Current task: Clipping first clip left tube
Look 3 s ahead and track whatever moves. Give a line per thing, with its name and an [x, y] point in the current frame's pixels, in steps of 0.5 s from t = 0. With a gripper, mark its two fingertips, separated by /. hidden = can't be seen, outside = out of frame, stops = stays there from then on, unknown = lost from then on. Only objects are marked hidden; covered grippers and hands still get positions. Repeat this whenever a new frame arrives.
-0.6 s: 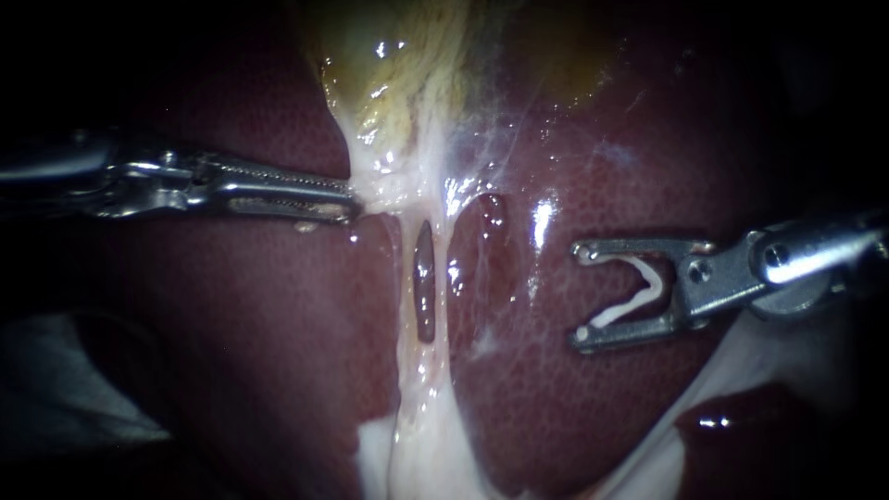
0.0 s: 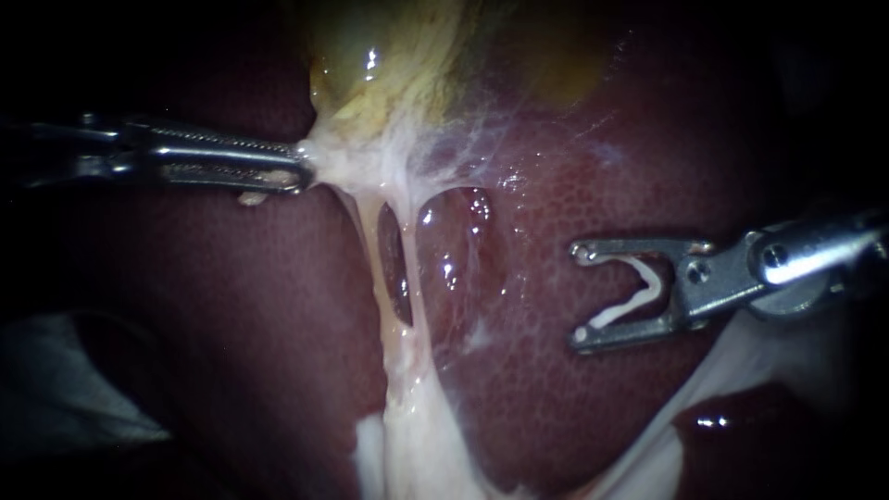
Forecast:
white surgical clip: [626, 292] [533, 318] [473, 329] [438, 333] [414, 357] [390, 381] [376, 382]
right gripper: [572, 251]/[574, 343] [482, 281]/[480, 370] [427, 293]/[422, 376] [396, 299]/[390, 374] [368, 329]/[369, 396] [340, 359]/[347, 419] [326, 373]/[332, 408]

